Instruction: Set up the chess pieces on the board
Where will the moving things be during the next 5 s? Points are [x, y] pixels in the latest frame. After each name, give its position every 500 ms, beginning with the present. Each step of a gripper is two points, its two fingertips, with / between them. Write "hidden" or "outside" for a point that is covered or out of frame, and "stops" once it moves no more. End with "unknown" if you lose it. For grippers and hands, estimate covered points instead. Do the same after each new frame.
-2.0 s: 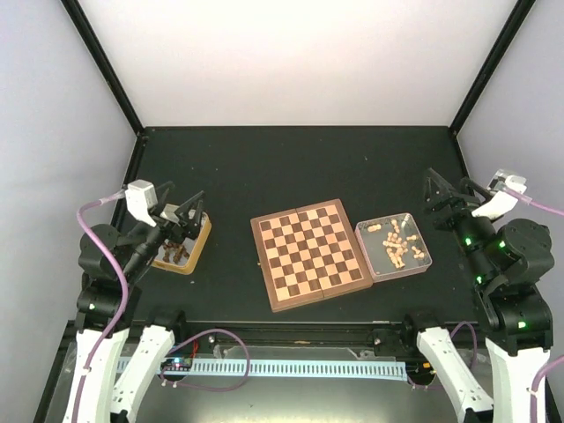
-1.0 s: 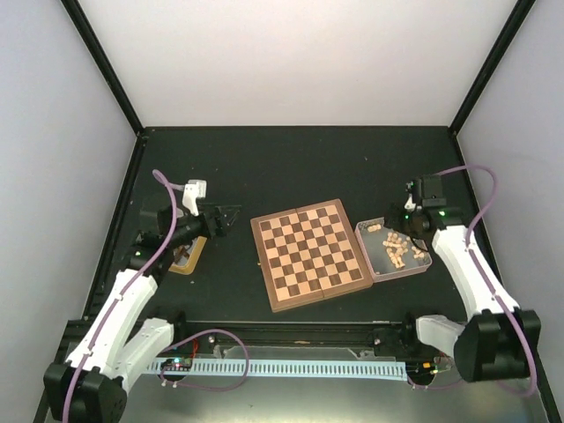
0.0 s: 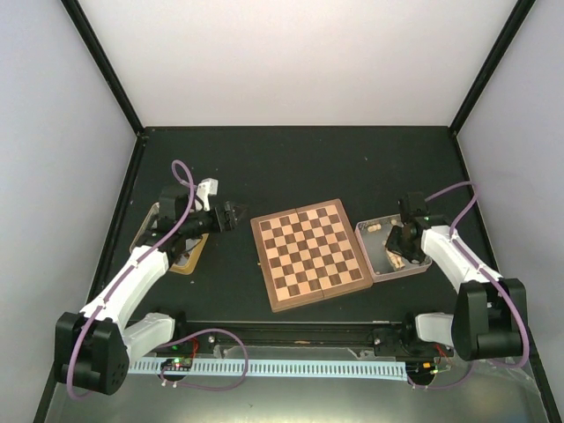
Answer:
light wooden chess queen: [391, 245] hidden hidden hidden hidden hidden hidden hidden [272, 250] stops
left gripper: [247, 207]/[240, 219] [247, 207]/[240, 219] [247, 209]/[241, 220] [237, 210]/[235, 222] [221, 210]/[225, 221] [216, 210]/[222, 221] [217, 210]/[223, 221] [223, 211]/[228, 220] [233, 211]/[235, 217] [238, 209]/[236, 218] [240, 207]/[236, 218]
right gripper: [388, 242]/[394, 249] [373, 233]/[379, 239] [327, 234]/[331, 241] [281, 243]/[285, 250] [270, 248]/[275, 254] [268, 249]/[273, 255] [266, 248]/[272, 254] [296, 239]/[304, 246] [362, 228]/[370, 235] [375, 234]/[383, 240] [378, 239]/[386, 245]

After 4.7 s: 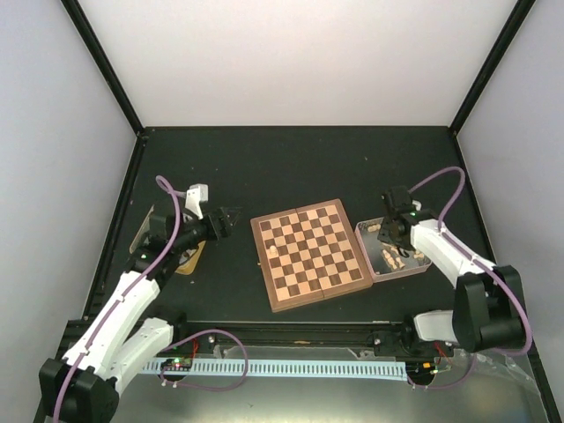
right gripper: [382, 237]/[389, 243] [375, 240]/[383, 246] [369, 243]/[377, 248] [367, 245]/[374, 250] [367, 243]/[372, 248] [356, 233]/[360, 239] [317, 232]/[318, 239] [281, 252]/[284, 259] [275, 256]/[277, 263] stops

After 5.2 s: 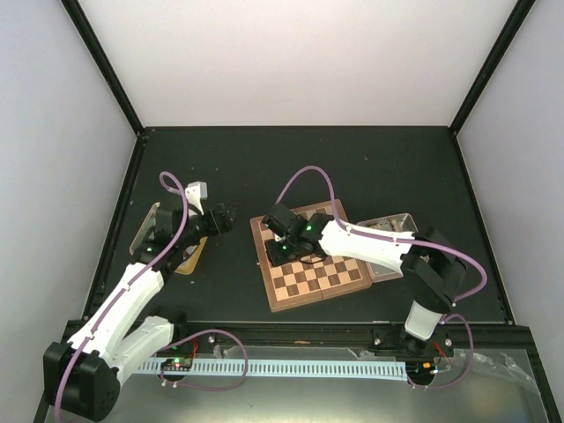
light wooden chess bishop: hidden hidden [401, 249] [401, 249] [401, 249] hidden hidden hidden [270, 239] stops
left gripper: [238, 204]/[235, 215] [239, 204]/[235, 216] [240, 204]/[235, 216] [240, 204]/[235, 216] [240, 204]/[235, 216] [240, 204]/[236, 216] [238, 205]/[234, 216] [232, 205]/[230, 217] [220, 203]/[221, 217] [215, 202]/[217, 217] [215, 203]/[217, 217]
right gripper: [270, 254]/[274, 264] [325, 223]/[330, 232] [379, 231]/[386, 239] [392, 239]/[400, 245] [390, 238]/[395, 243] [355, 225]/[360, 230] [290, 225]/[294, 230] [265, 232]/[271, 236] [265, 236]/[271, 239] stops

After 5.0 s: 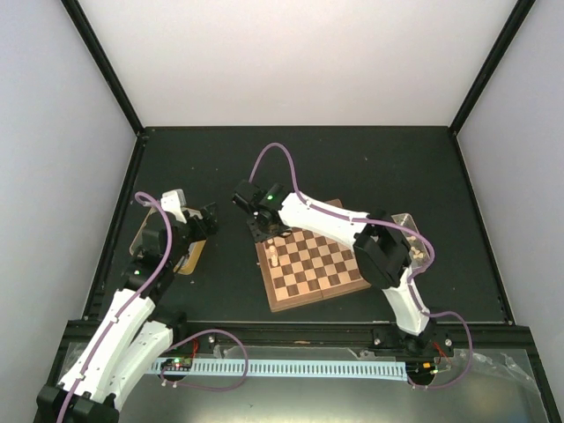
light wooden chess rook: hidden [394, 237] hidden hidden hidden hidden hidden hidden hidden hidden [266, 226]
left gripper: [215, 203]/[217, 217] [237, 209]/[233, 220] [240, 209]/[235, 221] [243, 209]/[237, 221] [243, 209]/[237, 221] [243, 209]/[237, 221] [243, 208]/[238, 220] [230, 202]/[228, 215] [218, 199]/[220, 213] stops
right gripper: [263, 237]/[272, 240] [328, 208]/[336, 213] [356, 220]/[364, 225] [383, 232]/[391, 238] [384, 232]/[392, 237] [386, 232]/[391, 236] [379, 219]/[385, 224] [305, 210]/[310, 215] [263, 216]/[268, 219] [259, 221]/[265, 223] [261, 224]/[267, 224]

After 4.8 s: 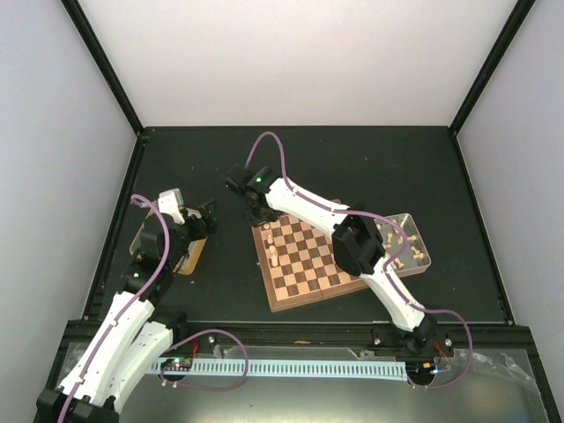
right gripper: [261, 224]/[267, 224] [261, 224]/[267, 224] [261, 224]/[267, 224] [260, 224]/[267, 225] [260, 225]/[267, 226] [260, 226]/[267, 227] [261, 227]/[268, 228] [261, 229]/[268, 230] [262, 235]/[271, 235] [264, 238]/[271, 238] [264, 239]/[272, 239]

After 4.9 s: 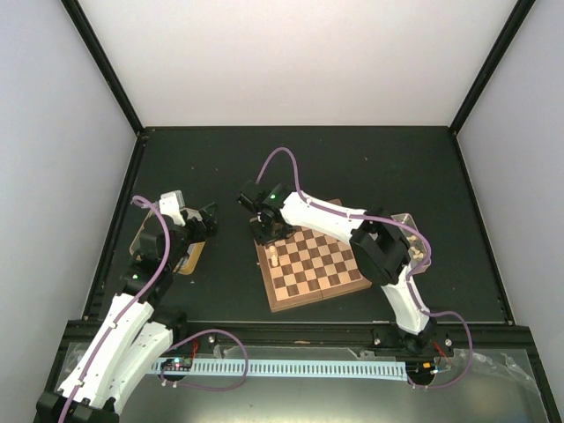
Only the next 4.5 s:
left gripper: [215, 203]/[217, 217] [215, 203]/[217, 217] [219, 202]/[220, 216] [226, 200]/[225, 213] [229, 198]/[228, 211] stops
right gripper: [264, 239]/[271, 239] [263, 238]/[272, 238] [325, 215]/[333, 221] [368, 227]/[376, 233] [367, 228]/[375, 234] [335, 222]/[341, 228] [302, 216]/[308, 221] [287, 217]/[292, 220] [276, 219]/[282, 221] [269, 220]/[275, 221]

